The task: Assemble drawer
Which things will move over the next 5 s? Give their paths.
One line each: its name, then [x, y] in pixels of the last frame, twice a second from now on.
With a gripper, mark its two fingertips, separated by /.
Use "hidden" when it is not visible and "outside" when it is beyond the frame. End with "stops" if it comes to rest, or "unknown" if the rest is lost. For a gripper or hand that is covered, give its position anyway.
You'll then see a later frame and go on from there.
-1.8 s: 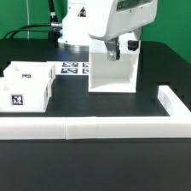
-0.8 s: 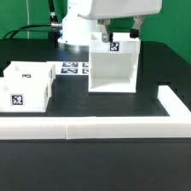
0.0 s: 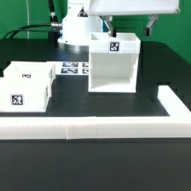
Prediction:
white drawer housing: [114, 62] [114, 62] [114, 62] [114, 62] [112, 62] [112, 67] [116, 76] [122, 84] [124, 84] [126, 83] [132, 82]
gripper: [115, 36]/[143, 35] [117, 37]/[145, 36] [120, 43]/[147, 42] [127, 44]/[143, 44] [134, 44]/[135, 44] [134, 45]/[136, 45] [140, 55]/[142, 55] [151, 63]/[153, 63] [153, 62]/[155, 62] [158, 66]/[160, 66] [159, 67]/[162, 67]

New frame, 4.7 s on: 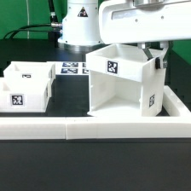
white drawer housing: [127, 82] [136, 82] [144, 81] [144, 83] [153, 88] stops
gripper: [157, 68]/[159, 68] [161, 66]/[163, 66] [159, 67]/[160, 68] [158, 69]/[159, 70] [167, 77]/[168, 77] [165, 76]/[170, 78] [163, 72]/[177, 79] [151, 53]/[178, 53] [142, 52]/[178, 50] [123, 47]/[164, 42] [87, 45]/[126, 39]

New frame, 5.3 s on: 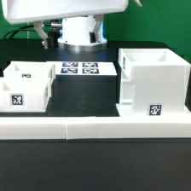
white drawer tray with knob: [23, 94] [23, 94] [23, 94] [23, 94] [23, 94] [23, 94] [23, 93] [23, 93] [26, 91] [41, 87] [47, 89]
gripper: [54, 47]/[91, 42] [53, 48]/[89, 45] [35, 71]/[68, 70] [28, 79]/[60, 78] [27, 83]/[59, 83] [31, 95]/[62, 94] [34, 95]/[60, 95] [46, 95]/[48, 95] [46, 95]/[48, 95] [64, 89]/[66, 89] [66, 91]/[67, 90]

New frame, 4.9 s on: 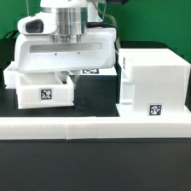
white drawer tray with knob: [45, 89] [55, 93] [59, 94] [76, 97] [82, 99] [85, 102] [89, 104] [92, 104] [96, 105] [98, 106] [103, 107]
gripper: [67, 90]/[69, 90] [70, 91]/[72, 91] [68, 91]/[69, 91] [75, 93]/[75, 92] [73, 95]/[73, 94] [77, 97]/[77, 96] [77, 97]/[77, 96] [80, 97]/[80, 97] [81, 99]/[81, 98] [86, 100]/[86, 99] [87, 101]/[87, 100]

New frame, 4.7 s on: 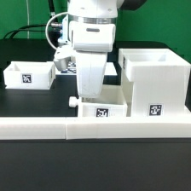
white drawer tray with knob: [101, 107] [105, 107] [105, 107] [106, 107] [106, 107] [108, 107] [108, 107] [111, 107] [115, 107] stops
gripper: [88, 100]/[88, 100] [91, 101]/[91, 100] [92, 102]/[92, 101] [92, 102]/[92, 101] [91, 101]/[91, 100] [92, 101]/[92, 100] [92, 101]/[92, 100] [97, 101]/[96, 101] [99, 102]/[99, 101] [100, 102]/[99, 100] [104, 95]/[103, 83]

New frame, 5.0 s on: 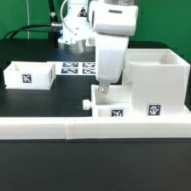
white drawer tray with knob: [115, 107] [115, 107] [115, 107] [115, 107] [116, 107] [118, 106] stops
gripper: [104, 95]/[103, 83] [83, 82]/[81, 69] [72, 87]/[70, 73] [63, 99]/[61, 83] [61, 104]/[60, 87] [78, 106]/[74, 89] [82, 108]/[82, 89] [82, 108]/[81, 90] [82, 110]/[82, 90] [82, 111]/[82, 91] [81, 114]/[83, 94]

